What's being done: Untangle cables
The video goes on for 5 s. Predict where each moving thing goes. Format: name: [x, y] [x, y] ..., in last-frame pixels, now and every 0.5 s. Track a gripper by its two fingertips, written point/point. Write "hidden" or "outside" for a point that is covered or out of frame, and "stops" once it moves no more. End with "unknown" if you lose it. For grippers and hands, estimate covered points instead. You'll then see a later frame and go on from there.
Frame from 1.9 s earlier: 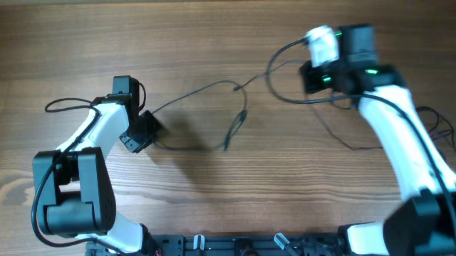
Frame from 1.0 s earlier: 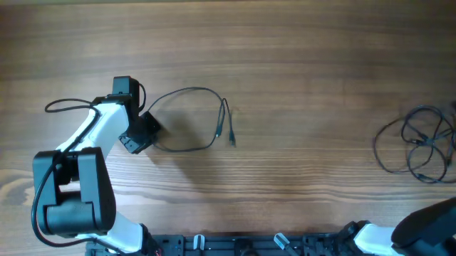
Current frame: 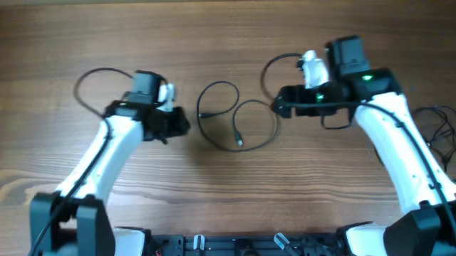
short black USB cable: [234, 119] [234, 119] [234, 119] [234, 119] [234, 119] [234, 119] [234, 119] [234, 119] [245, 116] [299, 102] [391, 117]
robot's left gripper: [179, 129]/[190, 127] [121, 147]/[141, 125] [126, 144]/[153, 124] stops
robot's right gripper: [272, 107]/[299, 105] [211, 145]/[232, 129] [203, 147]/[220, 128] [208, 151]/[223, 135] [208, 151]/[223, 135] [207, 150]/[222, 134] [203, 147]/[218, 131] [209, 141]/[213, 137] [216, 145]/[216, 144] [320, 79]/[320, 79] outside

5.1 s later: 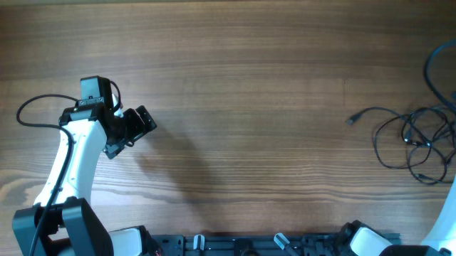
robot's left gripper: [125, 145]/[153, 126] [125, 145]/[153, 126] [125, 145]/[153, 126] [125, 145]/[153, 126] [140, 129]/[167, 112] [162, 128]/[193, 119] [147, 163]/[181, 153] [149, 164]/[182, 153] [137, 154]/[171, 145] stops
robot's right gripper: outside outside [394, 128]/[405, 143] [422, 152]/[437, 186] [347, 101]/[369, 120] [298, 107]/[330, 107] [301, 131]/[334, 132] [311, 133]/[347, 130] [318, 137]/[356, 132] [313, 139]/[350, 135] [314, 157]/[350, 150]

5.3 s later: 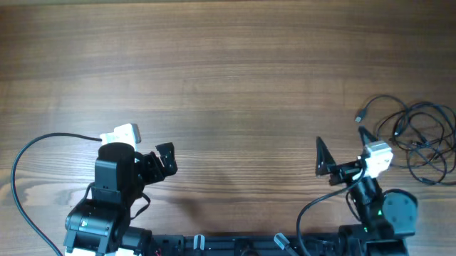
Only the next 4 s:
robot's left gripper: [136, 154]/[171, 145] [136, 154]/[171, 145] [136, 154]/[171, 145] [136, 154]/[171, 145] [136, 154]/[171, 145] [136, 155]/[171, 146] [129, 144]/[159, 137] [128, 135]/[164, 136] [128, 135]/[164, 137]

